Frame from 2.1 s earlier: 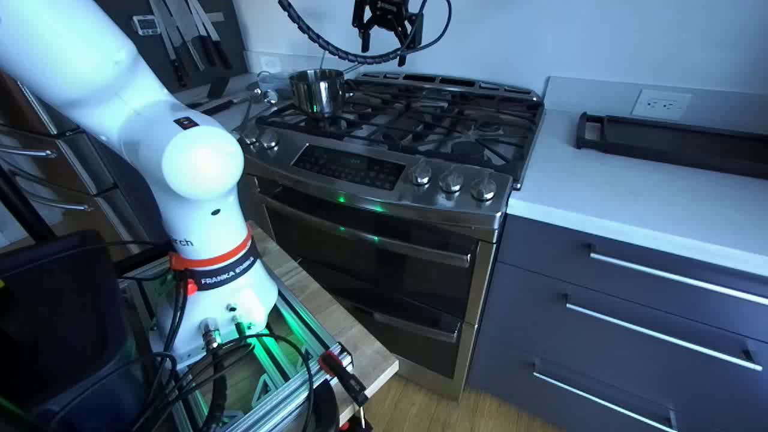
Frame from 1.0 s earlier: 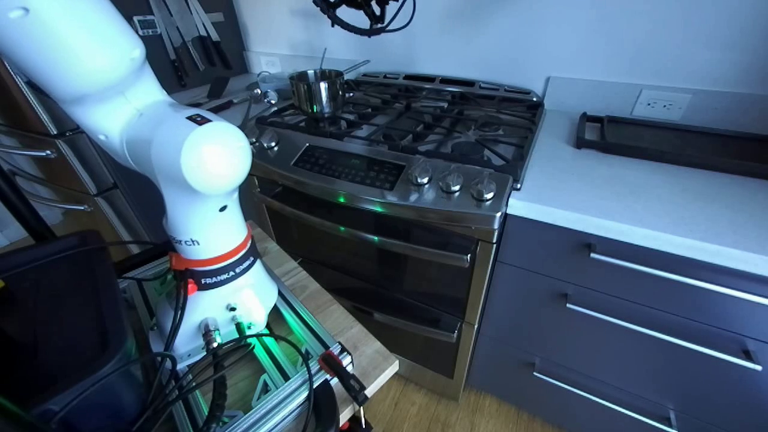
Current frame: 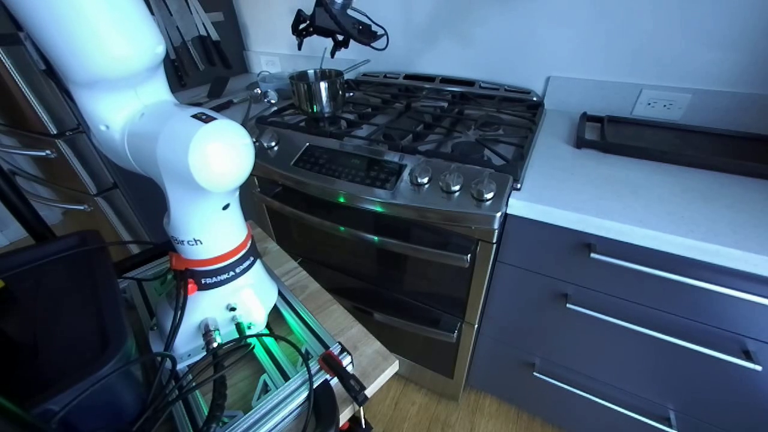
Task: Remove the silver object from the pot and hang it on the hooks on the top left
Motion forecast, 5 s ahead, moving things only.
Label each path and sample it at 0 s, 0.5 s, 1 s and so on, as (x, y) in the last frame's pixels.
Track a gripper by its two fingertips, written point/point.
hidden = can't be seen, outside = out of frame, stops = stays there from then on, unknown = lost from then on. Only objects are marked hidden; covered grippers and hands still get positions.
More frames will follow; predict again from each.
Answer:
silver long-handled utensil: (319, 77) (319, 77) (319, 77) (319, 77) (319, 77) (319, 77) (319, 77) (320, 70) (323, 46) (327, 22) hidden
gripper: (330, 57)/(300, 50) (326, 60)/(297, 54) (327, 71)/(298, 66) (331, 79)/(304, 76) (323, 83)/(312, 82) (327, 83)/(308, 81) (319, 85)/(315, 85) (318, 80)/(317, 80) (322, 59)/(321, 59) (325, 21)/(324, 22) outside

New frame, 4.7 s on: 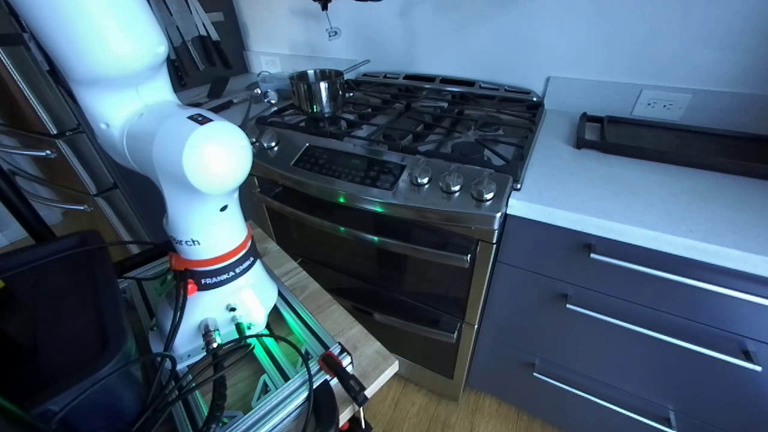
gripper: (324, 9)/(323, 9) outside outside outside outside outside outside outside outside outside outside

